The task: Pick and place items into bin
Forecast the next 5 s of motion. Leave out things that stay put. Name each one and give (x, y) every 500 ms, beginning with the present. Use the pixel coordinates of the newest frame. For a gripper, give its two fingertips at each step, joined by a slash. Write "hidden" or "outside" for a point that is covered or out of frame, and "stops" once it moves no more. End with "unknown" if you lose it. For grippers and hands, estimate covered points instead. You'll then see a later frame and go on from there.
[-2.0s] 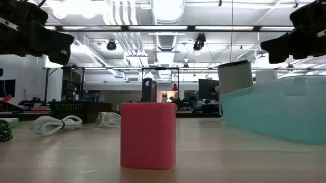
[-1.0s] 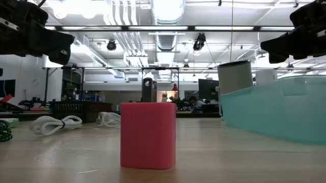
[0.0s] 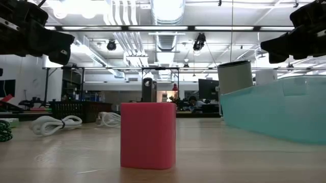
robot's left gripper: (73, 45)/(72, 45) (73, 45)/(72, 45) (73, 45)/(72, 45) (73, 45)/(72, 45) (73, 45)/(72, 45) (73, 45)/(72, 45) (73, 45)/(72, 45) (73, 40)/(73, 39) (74, 31)/(73, 31) (74, 28)/(73, 27) (77, 32)/(77, 32)
robot's right gripper: (260, 46)/(260, 46) (260, 46)/(260, 46) (260, 46)/(260, 46) (260, 46)/(260, 46) (260, 46)/(260, 46) (260, 46)/(260, 46) (257, 51)/(257, 51) (257, 62)/(257, 62) (256, 61)/(256, 61) (256, 62)/(256, 62) (253, 42)/(253, 42)

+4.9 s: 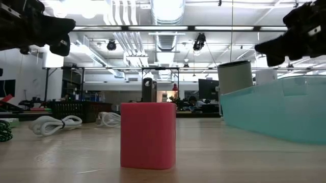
robot's left gripper: (76, 30)/(75, 30) (84, 27)/(84, 26) (90, 17)/(90, 16) (92, 19)/(91, 18) (95, 26)/(95, 26) (98, 20)/(98, 20) (103, 29)/(103, 28) (104, 25)/(104, 25) stops
robot's right gripper: (253, 47)/(253, 47) (251, 26)/(251, 26) outside (229, 9)/(229, 9) (221, 28)/(216, 31) (216, 29)/(209, 35) (218, 21)/(211, 29) (230, 3)/(221, 16) outside outside outside

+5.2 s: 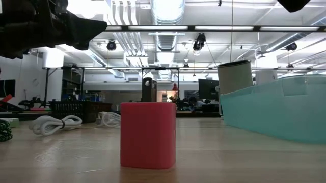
robot's left gripper: (107, 25)/(106, 24) (107, 25)/(106, 24) (107, 25)/(106, 25) (107, 25)/(106, 25) (107, 25)/(106, 25) (106, 29)/(105, 29) stops

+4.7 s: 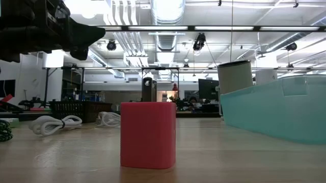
robot's right gripper: outside outside outside outside/(266, 149) outside outside outside outside outside outside outside

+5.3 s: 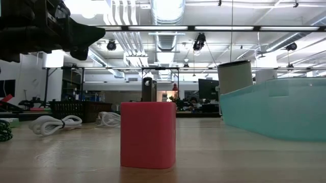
white and green cardboard box: hidden hidden (153, 2) (151, 3) (149, 4) (147, 5) (145, 5) (125, 4) (116, 6) (134, 17) (146, 32)
robot's left gripper: (105, 32)/(104, 31) (102, 30)/(102, 30) (96, 22)/(89, 19) outside outside outside outside outside outside (145, 11)/(143, 9) (143, 39)/(143, 38)
robot's right gripper: outside outside outside outside outside outside outside outside outside (225, 49)/(207, 54) (239, 62)/(220, 65)

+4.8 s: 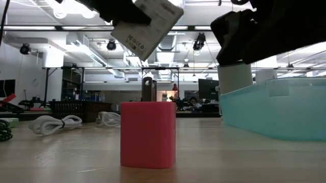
white and green cardboard box: (148, 25) (143, 43) (140, 57) (141, 72) (142, 83) (144, 88) (147, 93) (148, 97) (148, 99) stops
robot's left gripper: (148, 25)/(147, 24) (144, 43)/(144, 43) (141, 56)/(141, 57) (137, 72)/(137, 73) (143, 84)/(143, 85) (147, 87)/(147, 88) (146, 89)/(146, 90) (147, 92)/(147, 93) (147, 93)/(147, 93) (148, 94)/(148, 94) (147, 96)/(147, 97)
robot's right gripper: (239, 62)/(220, 64) (238, 62)/(220, 64) (237, 61)/(219, 64) (219, 53)/(204, 54) (195, 66)/(187, 65) (194, 68)/(186, 67) (194, 69)/(186, 67) (196, 73)/(188, 71) (207, 86)/(198, 83) (216, 86)/(205, 84) (217, 87)/(206, 85)

